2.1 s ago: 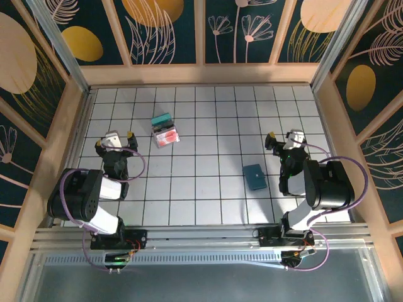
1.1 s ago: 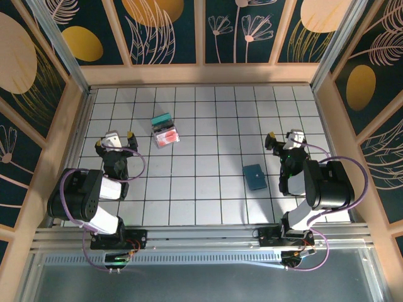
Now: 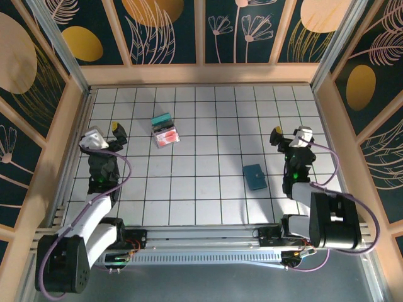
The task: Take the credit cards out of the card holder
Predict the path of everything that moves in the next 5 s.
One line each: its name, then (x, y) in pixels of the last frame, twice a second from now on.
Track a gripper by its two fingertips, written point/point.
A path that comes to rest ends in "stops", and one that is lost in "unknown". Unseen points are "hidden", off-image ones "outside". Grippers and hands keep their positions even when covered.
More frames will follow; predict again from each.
blue card holder: (255, 177) (255, 177) (255, 177) (255, 177) (255, 177) (255, 177) (254, 176) (253, 175) (244, 166) (234, 156) (228, 151)
robot's left gripper: (89, 132)/(112, 122) (114, 126)/(133, 118) (149, 138)/(169, 134) (152, 140)/(171, 135) (153, 140)/(172, 135) (153, 140)/(172, 135) (153, 140)/(172, 135) (154, 139)/(173, 133) (155, 138)/(173, 129) (176, 140)/(193, 133) (203, 139)/(217, 138)
robot's right gripper: (279, 128)/(303, 131) (284, 127)/(305, 135) (268, 152)/(285, 160) (248, 172)/(268, 179) (243, 177)/(264, 181) (242, 178)/(264, 181) (242, 180)/(262, 181) (241, 180)/(257, 180) (235, 175)/(248, 174) (228, 161)/(241, 159) (221, 158)/(233, 155)

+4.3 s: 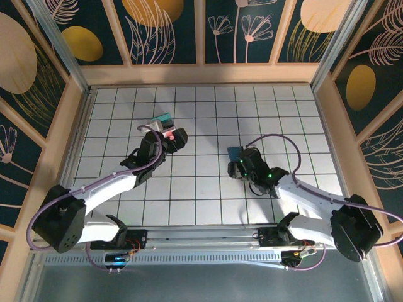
blue card holder: (237, 159) (231, 153) (225, 148) (222, 146) (213, 141) (211, 143) (216, 148) (215, 147) (213, 147) stops
robot's left gripper: (165, 138)/(183, 130) (195, 137)/(211, 134) (207, 142)/(221, 141) (217, 141)/(219, 141) (208, 136)/(208, 136) (207, 137)/(207, 137) (210, 140)/(210, 140) (211, 139)/(211, 139) (205, 140)/(210, 146) (205, 146)/(208, 151) (207, 148)/(208, 149)
robot's right gripper: (231, 167)/(244, 165) (223, 158)/(235, 155) (218, 157)/(230, 154) (216, 157)/(229, 153) (215, 149)/(235, 143) (221, 144)/(232, 136) (220, 146)/(225, 139) (222, 141)/(224, 139) (221, 140)/(221, 140) stops

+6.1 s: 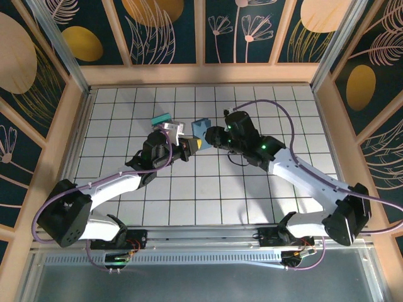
blue card holder: (203, 135) (203, 135) (204, 135) (204, 135) (204, 134) (204, 133) (208, 133) (213, 134) (214, 134) (215, 139) (215, 144)
robot's left gripper: (199, 139)/(200, 140) (200, 139)/(200, 140) (200, 140)/(201, 140) (200, 140)/(200, 140) (198, 138)/(199, 139) (199, 138)/(199, 138) (205, 138)/(206, 138) (207, 139)/(207, 139) (208, 138)/(208, 139) (210, 143)/(210, 143) (209, 148)/(210, 149)
robot's right gripper: (207, 133)/(213, 134) (204, 136)/(211, 137) (203, 135)/(210, 136) (208, 134)/(208, 134) (212, 134)/(215, 134) (214, 130)/(229, 129) (209, 130)/(226, 125) (218, 138)/(231, 134) (228, 137)/(235, 135) (227, 145)/(235, 137) (228, 144)/(234, 136)

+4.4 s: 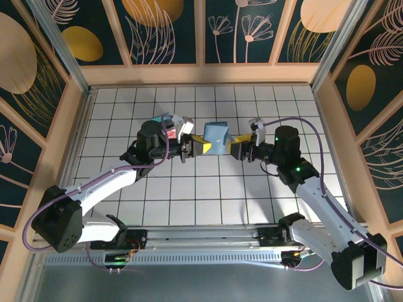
blue card holder: (215, 138) (215, 143) (215, 145) (216, 145) (217, 144) (221, 139) (224, 134) (223, 132) (221, 129) (218, 129) (214, 129)
robot's left gripper: (209, 142)/(210, 143) (210, 147)/(210, 147) (210, 149)/(210, 150) (210, 148)/(210, 149) (211, 148)/(211, 148) (215, 142)/(218, 148) (210, 132)/(218, 138) (209, 127)/(219, 134) (204, 127)/(217, 133) (207, 129)/(219, 134) (208, 130)/(221, 134)
robot's right gripper: (228, 144)/(235, 138) (228, 144)/(234, 136) (228, 145)/(231, 137) (226, 147)/(228, 141) (226, 145)/(226, 144) (228, 140)/(229, 139) (232, 138)/(233, 138) (225, 136)/(226, 136) (223, 134)/(224, 133) (225, 131)/(226, 131) (221, 131)/(222, 131)

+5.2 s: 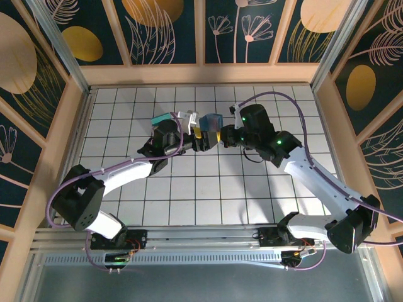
blue card holder: (212, 129) (209, 129) (209, 130) (209, 130) (210, 130) (213, 131) (215, 137) (217, 146) (218, 156) (219, 161) (219, 163)
robot's left gripper: (208, 130)/(220, 133) (204, 129)/(215, 131) (206, 129)/(217, 132) (208, 130)/(217, 132) (208, 130)/(216, 132) (209, 130)/(210, 130) (206, 135)/(207, 136) (211, 145)/(212, 145) (210, 157)/(211, 157) (212, 164)/(213, 164) (212, 165)/(212, 165)
robot's right gripper: (221, 131)/(222, 131) (221, 131)/(222, 131) (223, 132)/(223, 131) (221, 131)/(222, 131) (222, 131)/(222, 131) (224, 131)/(225, 131) (226, 129)/(240, 128) (233, 127)/(247, 127) (231, 137)/(240, 137) (223, 152)/(227, 153) (220, 158)/(222, 159)

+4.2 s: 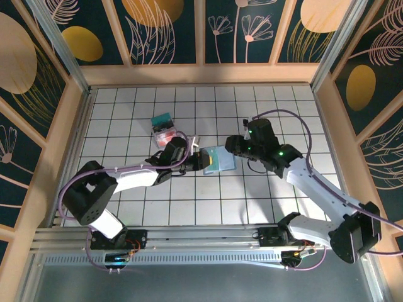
blue card holder: (219, 160) (219, 162) (219, 164) (218, 166) (215, 167) stops
robot's left gripper: (211, 159)/(212, 159) (212, 165)/(212, 165) (212, 165)/(212, 165) (210, 165)/(211, 165) (203, 166)/(210, 165) (193, 165)/(202, 164) (196, 160)/(202, 160) (187, 154)/(200, 153) (192, 158)/(201, 157) (196, 161)/(203, 160) (197, 164)/(202, 164)
robot's right gripper: (227, 143)/(233, 143) (221, 155)/(225, 156) (220, 159)/(222, 159) (219, 163)/(220, 163) (219, 165)/(220, 165) (220, 167)/(220, 167) (220, 167)/(221, 167) (221, 163)/(222, 163) (216, 159)/(219, 160) (213, 163)/(216, 164) (213, 165)/(216, 166)

